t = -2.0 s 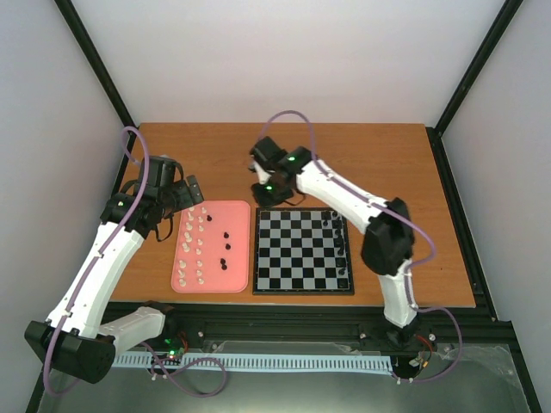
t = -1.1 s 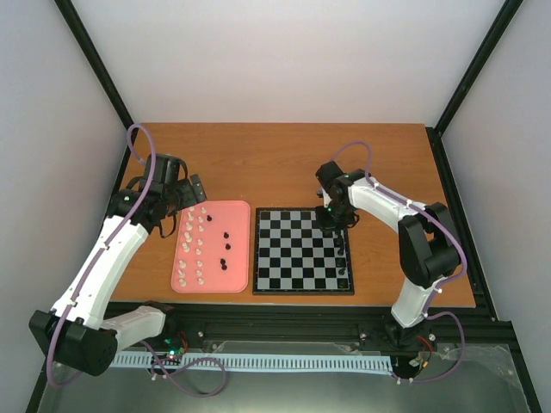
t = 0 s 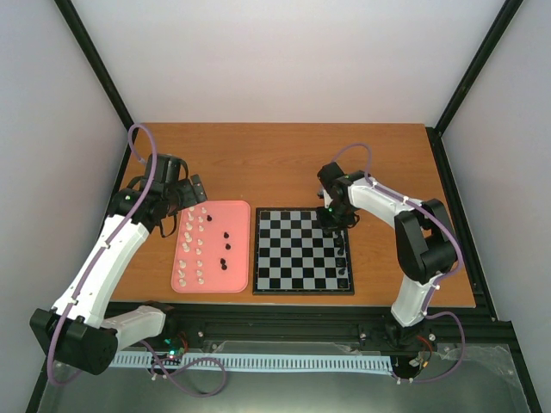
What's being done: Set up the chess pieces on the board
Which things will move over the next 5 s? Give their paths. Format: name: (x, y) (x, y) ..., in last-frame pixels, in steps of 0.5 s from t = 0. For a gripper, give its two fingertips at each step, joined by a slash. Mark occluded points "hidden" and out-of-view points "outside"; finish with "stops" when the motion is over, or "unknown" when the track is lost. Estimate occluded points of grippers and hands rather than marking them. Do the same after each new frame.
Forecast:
robot's right gripper: (325, 231)/(330, 230) (314, 220)/(328, 218) (245, 222)/(261, 215) (220, 231)/(234, 224) (221, 238)/(229, 234) (225, 235)/(226, 235) (238, 220)/(239, 219) (309, 229)/(310, 228) (321, 239)/(323, 239) (328, 241)/(329, 240) (328, 240)/(329, 240)

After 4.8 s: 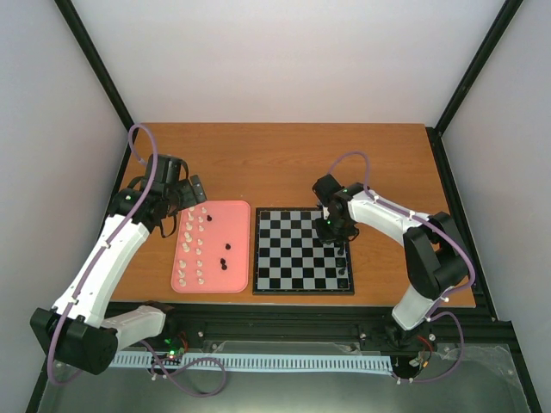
robot's right gripper: (328, 240)/(330, 240) (327, 242)/(331, 241) (320, 233)/(330, 232) (262, 225)/(277, 218) (225, 241)/(236, 233) (223, 248)/(231, 243) (225, 248)/(229, 245) (226, 248)/(228, 247) (240, 228)/(241, 227) (313, 244)/(314, 243) (327, 251)/(328, 251)

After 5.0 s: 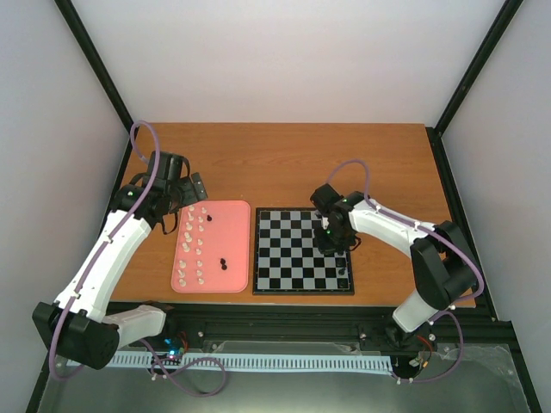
robot's left gripper: (167, 197)/(200, 186) (167, 197)/(200, 186) (167, 197)/(200, 186) (167, 197)/(200, 186) (163, 187)/(197, 175) (158, 188)/(193, 176) (158, 190)/(193, 177) (158, 191)/(193, 178) (158, 191)/(193, 179) (160, 193)/(194, 181) (164, 194)/(198, 182)
robot's right gripper: (327, 251)/(329, 250) (329, 250)/(330, 250) (325, 251)/(333, 249) (295, 229)/(311, 224) (232, 247)/(246, 237) (218, 263)/(228, 254) (217, 266)/(225, 258) (219, 263)/(224, 259) (224, 252)/(225, 251) (288, 239)/(290, 238) (322, 258)/(323, 258)

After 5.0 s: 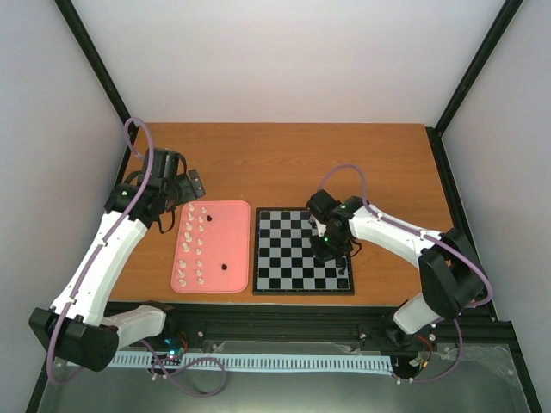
robot's right gripper: (322, 258)/(324, 258) (330, 258)/(331, 258) (329, 259)/(331, 259) (328, 260)/(332, 259) (320, 252)/(330, 250) (266, 238)/(280, 231) (215, 261)/(225, 251) (220, 273)/(228, 264) (222, 270)/(227, 265) (232, 259)/(234, 258) (304, 254)/(305, 253)

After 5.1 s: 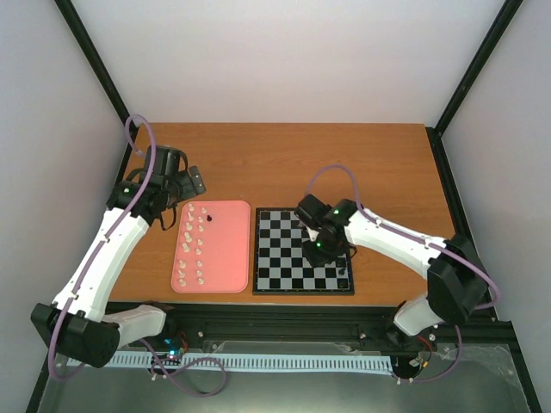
robot's left gripper: (164, 191)/(198, 179) (168, 190)/(201, 179) (168, 191)/(201, 179) (168, 191)/(201, 179) (168, 191)/(201, 180) (175, 200)/(203, 190) (204, 213)/(216, 210) (207, 216)/(218, 213) (206, 212)/(216, 209) (203, 213)/(214, 210) (205, 217)/(214, 214)
robot's right gripper: (316, 261)/(318, 261) (327, 269)/(329, 268) (331, 269)/(333, 268) (329, 271)/(334, 270) (321, 259)/(331, 257) (289, 219)/(303, 216) (290, 212)/(304, 209) (296, 217)/(311, 215) (298, 218)/(313, 216) (299, 221)/(314, 219) (300, 223)/(315, 220)

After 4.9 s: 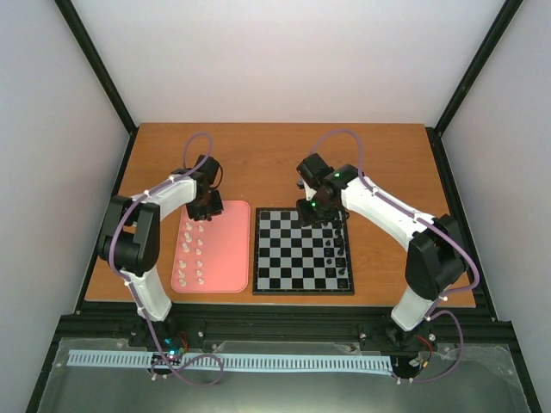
robot's left gripper: (204, 216)/(214, 213) (206, 219)/(214, 217) (206, 218)/(214, 216) (206, 216)/(214, 214) (210, 215)/(211, 215) (216, 195)/(217, 195) (295, 221)/(296, 222) (330, 270)/(331, 271) (328, 282)/(329, 283) (330, 278)/(331, 279) (332, 279)/(333, 280)
robot's right gripper: (300, 223)/(315, 220) (301, 223)/(316, 220) (301, 224)/(316, 221) (301, 225)/(316, 223) (301, 226)/(316, 223) (313, 212)/(330, 211) (341, 194)/(373, 196) (356, 201)/(388, 205) (354, 204)/(385, 209) stops

